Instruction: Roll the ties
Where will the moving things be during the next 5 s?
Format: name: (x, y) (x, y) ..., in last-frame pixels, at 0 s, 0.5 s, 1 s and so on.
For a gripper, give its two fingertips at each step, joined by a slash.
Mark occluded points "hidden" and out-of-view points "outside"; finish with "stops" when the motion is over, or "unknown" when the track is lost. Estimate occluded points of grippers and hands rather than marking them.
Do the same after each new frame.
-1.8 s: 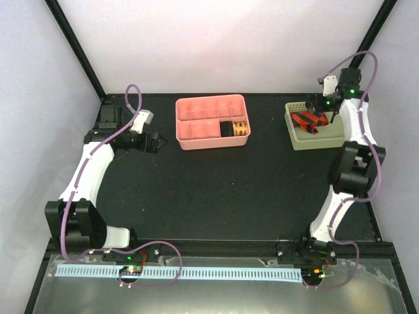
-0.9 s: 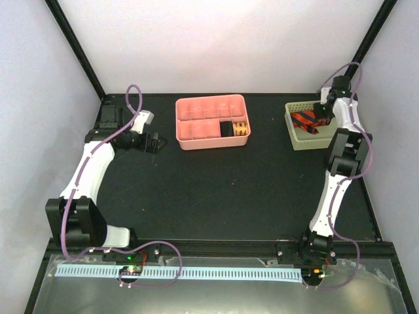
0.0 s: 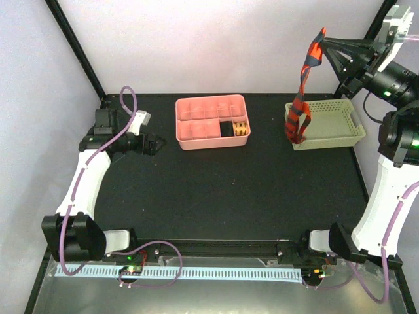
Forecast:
orange and navy striped tie: (303, 92) (290, 101) (264, 124) (277, 142) (290, 170) (288, 174) (289, 172) (299, 171) (301, 171) (293, 173) (286, 176)
left gripper: (166, 141)/(166, 142) (168, 140)/(168, 141) (168, 141)/(168, 143) (170, 149)/(170, 151) (184, 171)/(184, 173) (195, 181)/(195, 183) (203, 185)/(202, 187) (217, 183)/(213, 191) (211, 182)/(203, 192) (210, 183)/(203, 193) (210, 181)/(206, 188)
right gripper: (319, 44)/(320, 41) (298, 60)/(298, 56) (272, 80)/(272, 76) (314, 93)/(314, 90) (341, 128)/(342, 126) (330, 132)/(331, 130) (326, 138)/(326, 137) (360, 158)/(360, 155) (365, 162)/(365, 159) (354, 171)/(354, 167) (349, 173)/(349, 169)

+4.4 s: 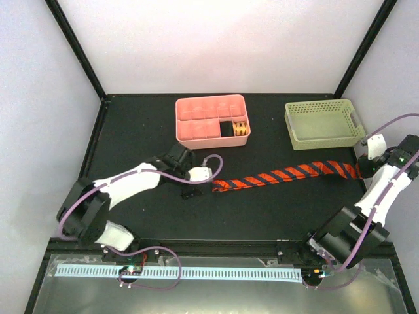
orange and navy striped tie: (295, 173) (287, 175) (279, 177) (265, 181) (269, 184) (264, 184) (259, 185) (258, 184) (257, 184) (255, 185) (247, 191)
left gripper: (209, 183)/(202, 194) (210, 181)/(205, 189) (210, 179)/(207, 183) (201, 172)/(201, 174) (201, 170)/(201, 172) (195, 164)/(194, 166) (189, 159)/(188, 161) (187, 161)/(186, 163) (186, 161)/(185, 163) (186, 162)/(185, 164) (183, 160)/(184, 180)
right gripper: (355, 170)/(355, 167) (350, 173)/(350, 169) (342, 175)/(342, 170) (286, 177)/(282, 165) (225, 184)/(223, 173) (202, 187)/(203, 176) (199, 183)/(199, 172) (198, 183)/(197, 170) (190, 180)/(192, 167) (190, 171)/(191, 167) (190, 177)/(191, 174)

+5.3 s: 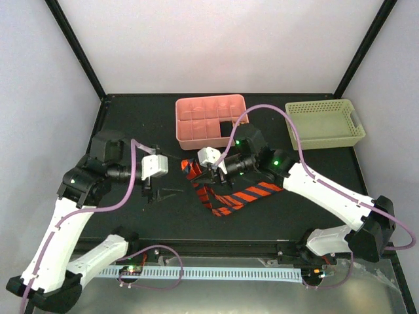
orange and navy striped tie: (241, 195) (241, 195) (232, 189) (212, 175) (189, 157) (185, 152) (202, 162) (224, 184) (225, 203) (211, 201) (208, 201)
left gripper: (181, 159)/(183, 191) (193, 163)/(194, 185) (183, 149)/(183, 156) (168, 122)/(168, 125) (155, 100)/(156, 102) (148, 95)/(149, 98) (150, 117)/(150, 120) (156, 154)/(155, 157) (148, 188)/(145, 191) (137, 187)/(131, 191) (148, 187)/(140, 196)
right gripper: (191, 181)/(191, 179) (191, 184)/(191, 181) (198, 194)/(201, 185) (204, 197)/(207, 186) (205, 193)/(209, 184) (204, 187)/(206, 180) (238, 188)/(240, 182) (271, 199)/(273, 192) (263, 208)/(267, 200) (273, 198)/(277, 192) (284, 201)/(288, 196)

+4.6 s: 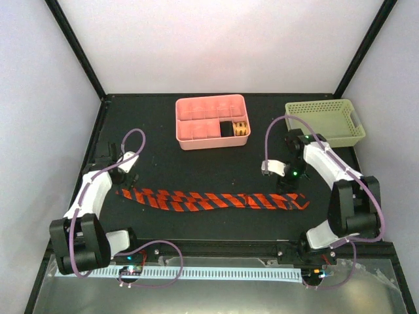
orange and navy striped tie: (208, 201) (208, 201) (231, 197) (234, 196) (236, 195) (241, 195) (243, 194) (243, 193) (258, 187) (274, 183) (281, 183)
left gripper: (136, 186)/(129, 190) (151, 188)/(143, 197) (165, 196)/(161, 202) (175, 195)/(172, 204) (185, 194)/(182, 205) (184, 193)/(181, 202) (183, 191)/(180, 199) (182, 188)/(180, 195) (183, 185)/(181, 190) (188, 182)/(185, 191) (194, 183)/(191, 192)
right gripper: (278, 196)/(282, 191) (285, 203)/(290, 198) (300, 201)/(304, 196) (301, 199)/(305, 195) (301, 198)/(305, 194) (302, 197)/(306, 193) (303, 196)/(306, 192) (306, 195)/(309, 191) (325, 188)/(328, 184) (342, 181)/(344, 175) (333, 173)/(331, 165)

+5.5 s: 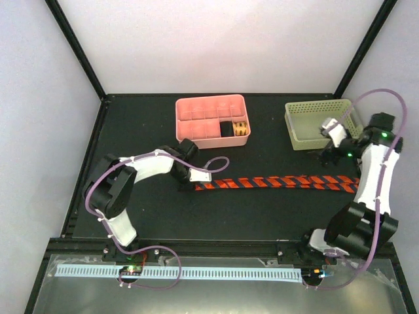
orange and navy striped tie: (285, 183) (278, 184) (276, 184) (273, 184) (273, 184) (275, 184) (276, 184) stops
left gripper: (198, 184)/(196, 190) (186, 186)/(184, 190) (182, 186)/(179, 192) (178, 186)/(175, 194) (177, 186)/(174, 194) (182, 184)/(180, 190) (191, 182)/(189, 187) (195, 181)/(193, 186) (198, 181)/(196, 186) (200, 181)/(198, 186) (202, 182)/(198, 191)
right gripper: (314, 162)/(308, 152) (262, 182)/(265, 170) (238, 184)/(240, 174) (214, 186)/(214, 179) (199, 187)/(199, 182) (197, 188)/(197, 183) (199, 186)/(198, 181) (207, 184)/(205, 179) (205, 183)/(204, 179) (206, 183)/(205, 179) (210, 183)/(210, 179)

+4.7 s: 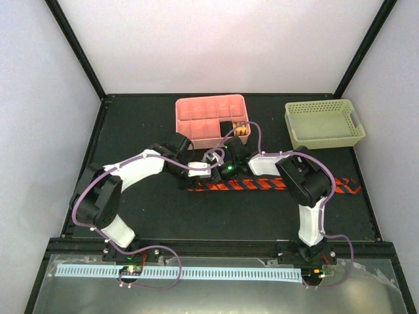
left gripper: (201, 181)/(198, 186) (202, 183)/(198, 192) (204, 184)/(201, 190) (202, 184)/(200, 189) (202, 184)/(201, 189) (209, 183)/(207, 188) (210, 184)/(207, 189) (210, 184)/(208, 190) (205, 184)/(202, 194) (208, 184)/(204, 194) (209, 184)/(206, 191)
right gripper: (206, 184)/(206, 179) (212, 183)/(212, 179) (215, 185)/(214, 180) (217, 186)/(217, 181) stops

